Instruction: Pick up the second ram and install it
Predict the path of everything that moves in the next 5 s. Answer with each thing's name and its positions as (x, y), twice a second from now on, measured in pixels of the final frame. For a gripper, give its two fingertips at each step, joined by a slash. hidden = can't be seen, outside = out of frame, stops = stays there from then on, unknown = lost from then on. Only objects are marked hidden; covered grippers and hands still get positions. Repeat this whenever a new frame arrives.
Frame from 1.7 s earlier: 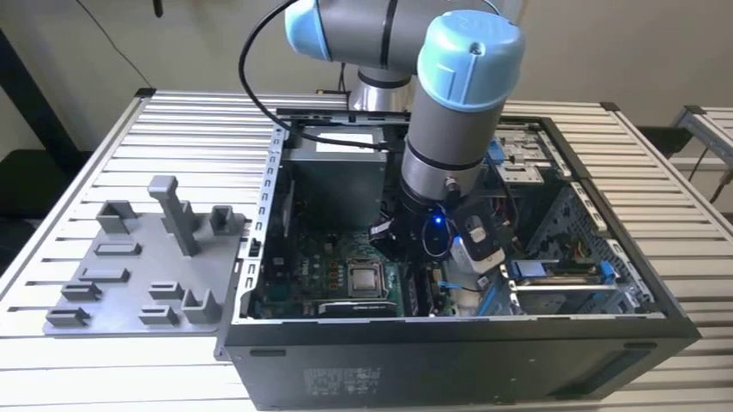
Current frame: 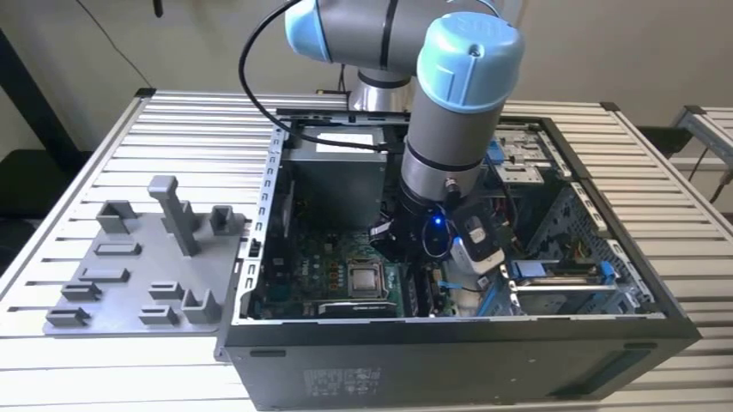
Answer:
gripper: (412, 274)/(409, 274) (412, 274)/(409, 274) (413, 274)/(407, 274) (415, 270)/(407, 270) (418, 261)/(409, 261) (419, 257)/(409, 257) stops

